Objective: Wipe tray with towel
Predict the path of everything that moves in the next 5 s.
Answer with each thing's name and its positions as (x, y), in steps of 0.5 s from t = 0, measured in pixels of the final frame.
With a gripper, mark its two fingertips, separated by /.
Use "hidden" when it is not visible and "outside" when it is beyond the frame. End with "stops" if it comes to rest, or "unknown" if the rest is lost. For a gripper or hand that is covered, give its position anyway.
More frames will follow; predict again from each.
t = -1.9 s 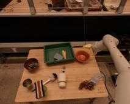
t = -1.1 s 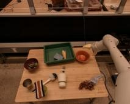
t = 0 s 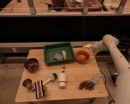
robot's right gripper: (91, 54)/(83, 48) (91, 54)/(83, 48) (93, 54)/(84, 49) (102, 62)/(90, 57) (108, 66)/(94, 62) (108, 69)/(93, 65) (112, 77)/(97, 72) (110, 80)/(95, 74) (105, 83)/(91, 76) (101, 83)/(91, 78) (97, 80)/(95, 79)

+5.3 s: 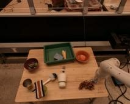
small gray towel: (95, 80) (94, 73) (85, 62) (76, 57) (72, 54) (69, 51) (62, 50) (57, 50) (54, 52) (53, 52) (53, 52)
robot's right gripper: (96, 79)/(95, 78) (95, 72)/(95, 72) (87, 60)/(86, 60) (75, 55)/(75, 54) (75, 54)/(75, 54) (71, 51)/(71, 50) (66, 48)/(65, 48) (59, 48)/(58, 48) (55, 50)/(55, 50) (53, 51)/(53, 51) (56, 51)/(55, 51)

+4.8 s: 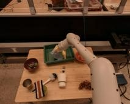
small gray towel: (53, 52) (53, 52) (52, 53) (51, 54) (52, 54) (53, 52) (50, 52) (49, 54) (53, 55) (52, 52) (49, 52)
robot's right gripper: (55, 51)/(55, 51) (55, 51)/(55, 51) (54, 52)/(53, 52) (53, 53)/(52, 52) (53, 53)/(52, 53) (56, 50)/(55, 50) (52, 50)/(51, 50) (51, 52)/(50, 52) (55, 53)/(54, 53) (55, 50)/(54, 49) (51, 50)/(50, 50)

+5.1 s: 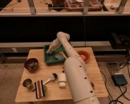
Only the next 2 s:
small gray towel: (49, 52) (48, 55) (48, 54) (49, 52) (50, 50)
robot's right gripper: (50, 50)/(50, 50) (50, 53)/(49, 53) (56, 53)/(55, 53) (56, 49)/(55, 49) (51, 49)/(50, 49)

